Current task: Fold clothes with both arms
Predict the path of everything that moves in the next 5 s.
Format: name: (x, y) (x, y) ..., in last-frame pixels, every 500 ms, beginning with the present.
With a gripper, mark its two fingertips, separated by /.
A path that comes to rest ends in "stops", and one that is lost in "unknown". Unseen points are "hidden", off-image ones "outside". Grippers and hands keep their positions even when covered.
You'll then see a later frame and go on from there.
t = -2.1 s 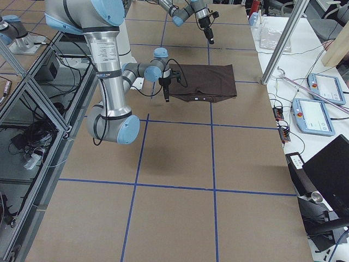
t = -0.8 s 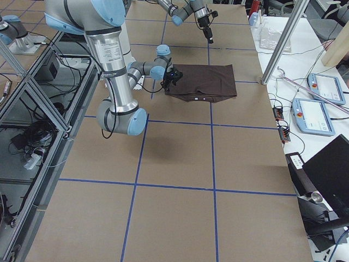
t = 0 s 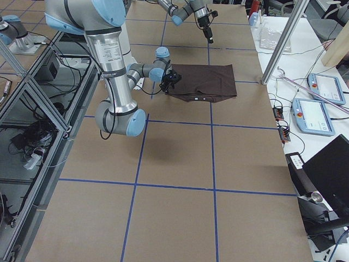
dark brown shirt: (203, 82) (203, 82) (203, 82) (202, 82) (201, 83) (200, 83) (199, 83) (199, 83) (198, 83) (197, 82) (193, 82)
robot's left gripper: (209, 43)/(211, 44) (210, 43)/(211, 44) (209, 42)/(210, 43) (208, 41)/(209, 41) (199, 44)/(202, 44) (175, 57)/(177, 58) (165, 63)/(167, 64) (164, 66)/(166, 67) (165, 67)/(165, 68) (165, 59)/(165, 60) (160, 52)/(160, 52)
robot's right gripper: (173, 88)/(167, 93) (173, 89)/(167, 93) (172, 90)/(167, 93) (170, 90)/(169, 91) (168, 88)/(167, 88) (167, 89)/(166, 89) (167, 88)/(166, 88) (167, 88)/(166, 88) (167, 88)/(166, 88) (165, 85)/(164, 86) (156, 75)/(156, 76)

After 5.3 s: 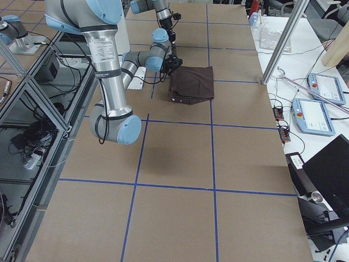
dark brown shirt: (189, 82) (193, 82) (196, 83) stops
robot's left gripper: (172, 48)/(172, 48) (193, 50)/(193, 50) (205, 58)/(206, 58) (217, 57)/(220, 59) (211, 47)/(213, 51) (203, 57)/(204, 59) (200, 66)/(200, 66) (203, 69)/(203, 69) (218, 67)/(218, 67) (231, 62)/(231, 62) (213, 66)/(213, 66)
robot's right gripper: (169, 73)/(168, 73) (188, 75)/(188, 76) (200, 83)/(199, 83) (220, 84)/(214, 90) (224, 85)/(215, 94) (223, 83)/(214, 92) (221, 81)/(212, 91) (221, 81)/(212, 91) (220, 82)/(211, 92) (219, 82)/(210, 92) (217, 79)/(208, 88)

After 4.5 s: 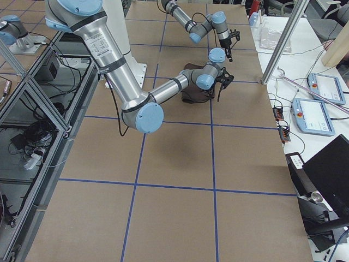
robot's left gripper: (231, 62)/(231, 62) (212, 66)/(212, 66) (202, 73)/(202, 73) (204, 76)/(204, 76) (220, 73)/(220, 73) (232, 65)/(232, 65) (225, 52)/(225, 52) (220, 43)/(220, 44) (217, 37)/(216, 40) stops
robot's right gripper: (218, 82)/(210, 92) (217, 78)/(208, 88) (216, 77)/(208, 87) (216, 78)/(207, 88) (215, 81)/(207, 91) (212, 80)/(203, 89) (202, 75)/(195, 83) (196, 78)/(195, 79) (197, 81)/(197, 81) (201, 83)/(201, 83) (205, 83)/(205, 83)

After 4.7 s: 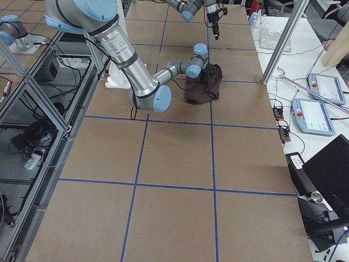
robot's left gripper: (217, 37)/(216, 40) (217, 37)/(216, 41) (217, 37)/(216, 41) (217, 37)/(216, 41) (217, 37)/(216, 40) (212, 32)/(211, 36) (209, 14)/(206, 19) outside/(203, 0) outside stops
robot's right gripper: (203, 83)/(203, 83) (206, 82)/(206, 82) (209, 83)/(209, 83) (221, 86)/(221, 86) (236, 86)/(236, 86) (237, 95)/(237, 95) (233, 129)/(233, 129) (211, 157)/(211, 157) (192, 162)/(193, 164) (190, 153)/(191, 167) (190, 150)/(191, 169)

